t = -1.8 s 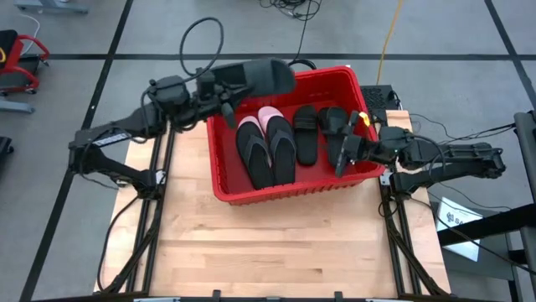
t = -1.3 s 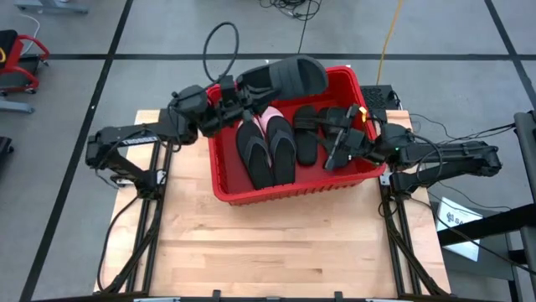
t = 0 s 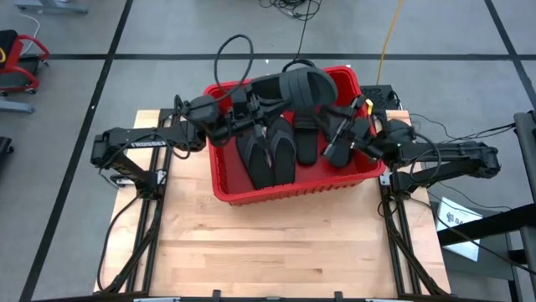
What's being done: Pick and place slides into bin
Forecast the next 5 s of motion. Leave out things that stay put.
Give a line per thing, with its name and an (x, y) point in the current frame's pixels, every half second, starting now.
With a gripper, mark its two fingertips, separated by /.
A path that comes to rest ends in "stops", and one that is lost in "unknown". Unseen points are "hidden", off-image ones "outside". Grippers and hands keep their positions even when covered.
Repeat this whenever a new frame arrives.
black slide sandal: (293, 90) (295, 94) (300, 97) (303, 98) (300, 98) (300, 99) (300, 101) (301, 105) (303, 114) (306, 123) (307, 129)
robot's left gripper: (290, 102)/(290, 102) (291, 107)/(291, 107) (291, 108)/(291, 108) (291, 108)/(291, 108) (292, 109)/(292, 109) (292, 110)/(292, 110) (292, 112)/(293, 112) (292, 110)/(294, 115) (289, 116)/(292, 123) (282, 113)/(285, 119) (281, 112)/(284, 119)
robot's right gripper: (313, 113)/(319, 103) (316, 113)/(321, 103) (318, 118)/(322, 107) (320, 119)/(324, 108) (314, 119)/(321, 103) (317, 112)/(323, 99) (319, 108)/(322, 103) (315, 109)/(318, 104) (323, 105)/(325, 101) (326, 114)/(328, 111) (320, 124)/(322, 121)

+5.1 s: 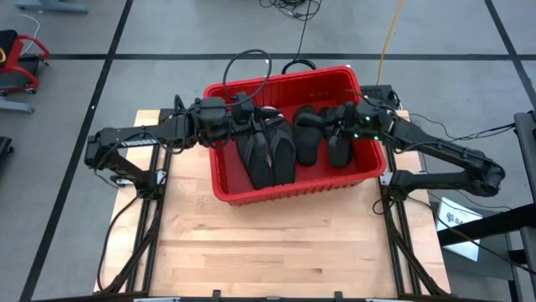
robot's right gripper: (318, 125)/(320, 122) (317, 123)/(319, 121) (314, 118)/(315, 117) (312, 117)/(315, 114) (311, 116)/(312, 114) (311, 118)/(312, 117) (312, 115)/(317, 112) (310, 107)/(316, 102) (312, 102)/(317, 95) (311, 114)/(314, 106) (310, 117)/(313, 109)

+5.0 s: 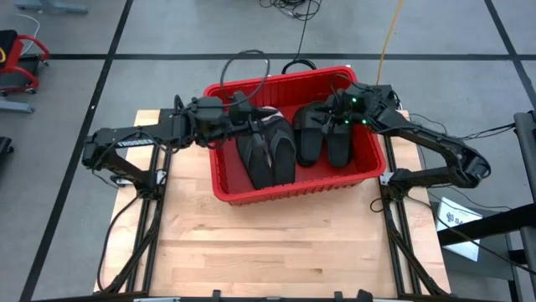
robot's left gripper: (278, 111)/(281, 118) (250, 119)/(250, 119) (233, 133)/(233, 133) (216, 145)/(216, 145) (204, 153)/(204, 153) (198, 167)/(198, 167) (204, 182)/(204, 182) (216, 212)/(216, 212) (225, 198)/(225, 198) (225, 182)/(225, 182) (224, 194)/(224, 194)
robot's right gripper: (310, 117)/(313, 109) (326, 123)/(326, 123) (356, 158)/(356, 158) (371, 181)/(371, 181) (381, 191)/(381, 191) (378, 200)/(378, 200) (371, 203)/(371, 203) (376, 204)/(376, 204) stops

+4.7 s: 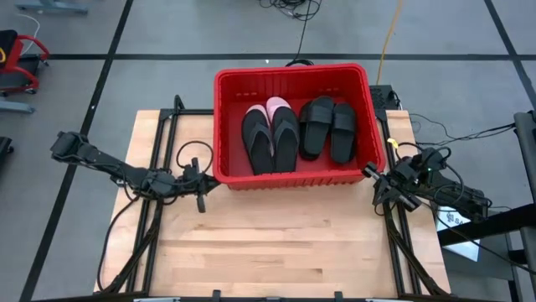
robot's left gripper: (225, 180)/(225, 180) (221, 205)/(221, 205) (213, 222)/(213, 222) (203, 230)/(203, 230) (200, 234)/(200, 234) (201, 233)/(200, 234) (197, 228)/(196, 230) (197, 221)/(197, 221) (198, 209)/(197, 210) stops
robot's right gripper: (376, 204)/(376, 204) (370, 207)/(370, 207) (368, 210)/(368, 210) (373, 218)/(373, 218) stops

